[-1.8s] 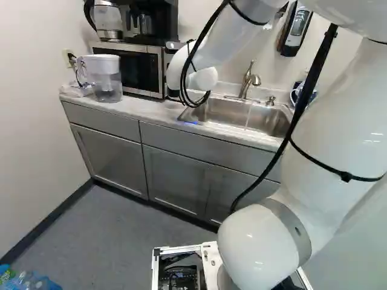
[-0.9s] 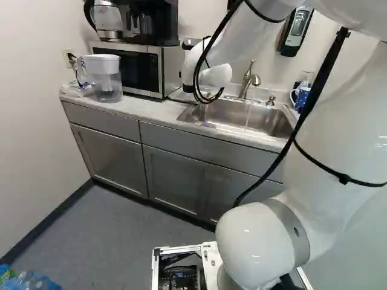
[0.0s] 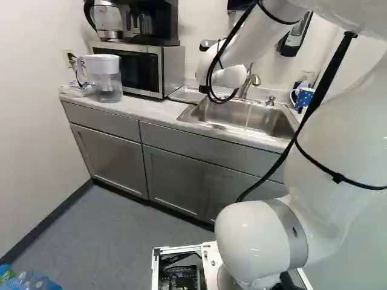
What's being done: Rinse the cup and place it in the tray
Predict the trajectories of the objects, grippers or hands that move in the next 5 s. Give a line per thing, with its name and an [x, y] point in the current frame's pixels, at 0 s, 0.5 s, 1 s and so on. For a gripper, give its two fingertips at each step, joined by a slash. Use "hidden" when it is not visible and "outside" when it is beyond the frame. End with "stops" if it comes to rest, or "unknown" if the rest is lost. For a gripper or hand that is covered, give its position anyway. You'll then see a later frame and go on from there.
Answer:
black cup: [205, 80] [213, 86] [218, 94] [221, 99] [226, 103] [233, 109] [239, 112] [245, 112] [246, 112] stops
robot gripper: [199, 76]/[212, 78] [207, 82]/[221, 84] [212, 89]/[225, 91] [215, 95]/[228, 97] [220, 99]/[233, 101] [227, 105]/[240, 106] [233, 108]/[246, 109] [239, 108]/[252, 110] [240, 108]/[253, 110] stops

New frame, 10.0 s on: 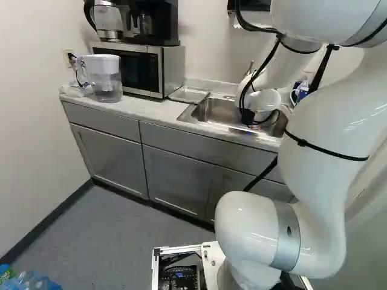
black cup: [249, 112] [242, 112] [233, 110] [229, 104] [224, 98] [222, 93] [223, 89] [223, 86] stops
robot gripper: [242, 108]/[256, 110] [236, 108]/[249, 109] [227, 106]/[241, 108] [222, 100]/[236, 102] [218, 94]/[231, 96] [215, 89]/[229, 91] [216, 85]/[230, 87] [217, 81]/[231, 83] [217, 79]/[231, 81] [218, 78]/[231, 82] [221, 76]/[231, 84]

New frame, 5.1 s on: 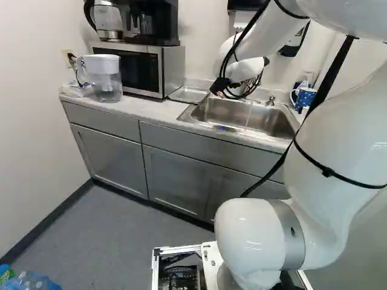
black cup: [223, 83] [224, 83] [226, 82] [228, 82] [230, 81] [232, 80] [232, 80] [232, 80] [230, 81] [228, 82] [226, 83]
robot gripper: [221, 76]/[231, 84] [224, 75]/[231, 85] [227, 75]/[232, 87] [231, 74]/[233, 87] [234, 74]/[233, 87] [236, 74]/[233, 87] [237, 74]/[233, 87] [236, 74]/[233, 87] [233, 74]/[233, 87] [230, 74]/[233, 87] [226, 75]/[232, 86]

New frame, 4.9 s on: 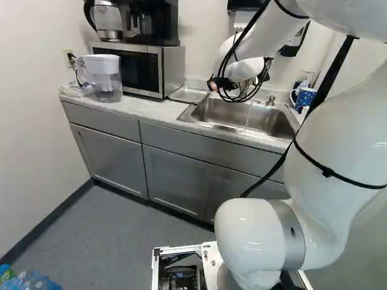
black cup: [226, 83] [224, 83] [223, 83] [223, 84] [224, 84] [218, 82] [211, 80] [204, 79] [198, 79] [196, 83] [195, 86]
robot gripper: [227, 75]/[232, 86] [223, 75]/[231, 85] [221, 76]/[231, 84] [219, 78]/[231, 82] [217, 79]/[231, 81] [212, 78]/[225, 80] [205, 76]/[218, 78] [198, 75]/[211, 77] [191, 75]/[204, 76] [189, 80]/[203, 81] [187, 81]/[204, 82]

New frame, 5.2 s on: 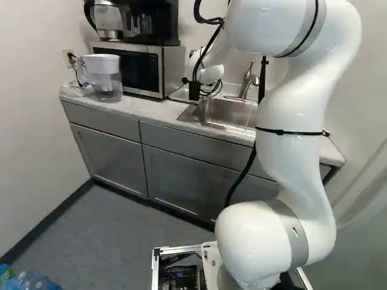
robot gripper: [186, 81]/[204, 83] [186, 76]/[205, 78] [186, 71]/[207, 73] [188, 65]/[209, 67] [192, 59]/[213, 61] [200, 54]/[221, 56] [209, 51]/[230, 53] [217, 48]/[238, 51] [223, 49]/[244, 52] [225, 50]/[245, 53] [227, 52]/[246, 54]

